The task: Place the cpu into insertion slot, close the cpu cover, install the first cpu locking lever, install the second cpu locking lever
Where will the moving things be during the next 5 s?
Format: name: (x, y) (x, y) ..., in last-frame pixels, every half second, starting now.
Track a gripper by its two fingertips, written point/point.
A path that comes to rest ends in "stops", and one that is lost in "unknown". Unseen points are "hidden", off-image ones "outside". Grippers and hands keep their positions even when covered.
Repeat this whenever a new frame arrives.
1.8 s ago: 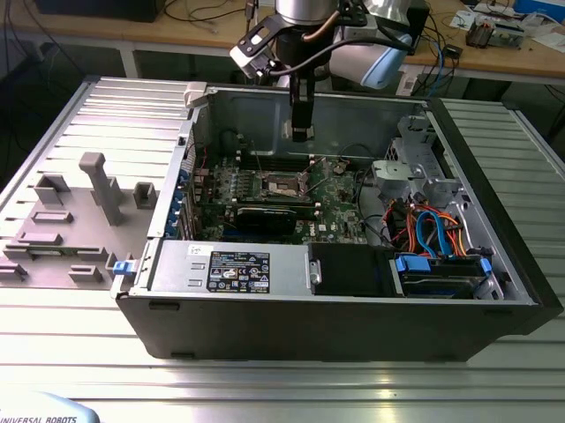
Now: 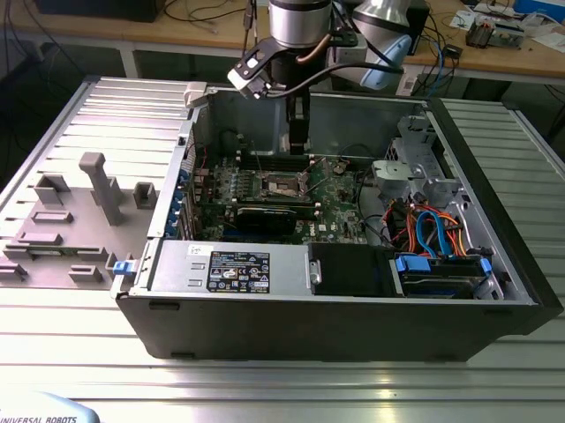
silver square CPU: (296, 145) (294, 149) (293, 153) (292, 157) (291, 159) (291, 159) (291, 161) (290, 163) (288, 166) (287, 169) (286, 172)
gripper: (296, 154)/(295, 137) (295, 161)/(293, 144) (292, 167)/(291, 150) (292, 168)/(290, 151) (292, 168)/(290, 151) (292, 169)/(290, 152) (292, 171)/(290, 154) (292, 171)/(290, 154) (292, 171)/(290, 154) (291, 173)/(290, 156) (289, 179)/(288, 162)

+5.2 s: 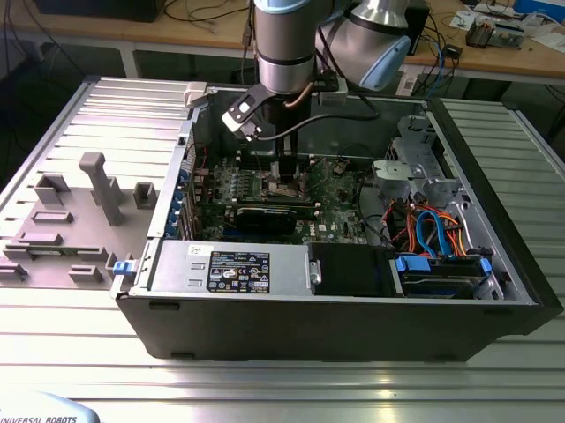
silver square CPU: (285, 173) (284, 176) (284, 178) (283, 181) stops
gripper: (287, 180)/(286, 163) (286, 185)/(285, 168) (285, 189)/(284, 172) (283, 192)/(283, 175) (283, 194)/(283, 178) (283, 195)/(283, 178) (283, 196)/(282, 179) (283, 196)/(283, 179) (283, 197)/(283, 178) stops

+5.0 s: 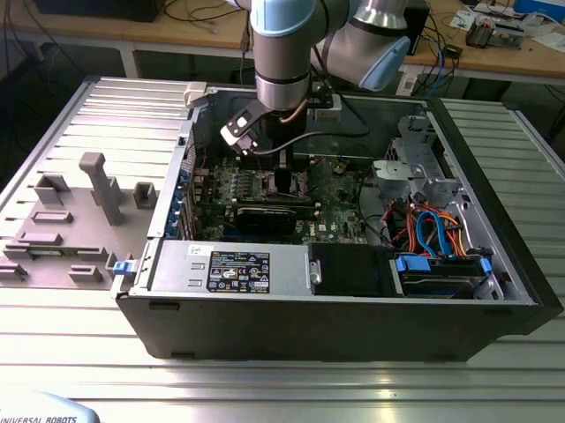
gripper: (283, 194)/(283, 174) (283, 187)/(283, 176) (284, 181)/(284, 179) stops

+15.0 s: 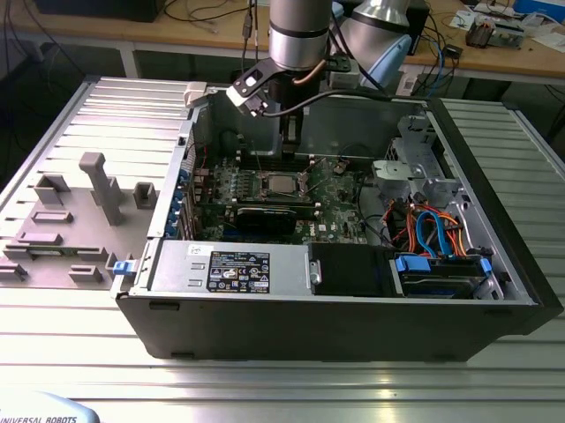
gripper: (287, 160)/(287, 160) (288, 160)/(288, 160) (290, 160)/(290, 160) (292, 161)/(292, 160) (294, 161)/(294, 160) (298, 161)/(298, 161) (300, 161)/(300, 161) (301, 161)/(301, 161) (302, 161)/(302, 161) stops

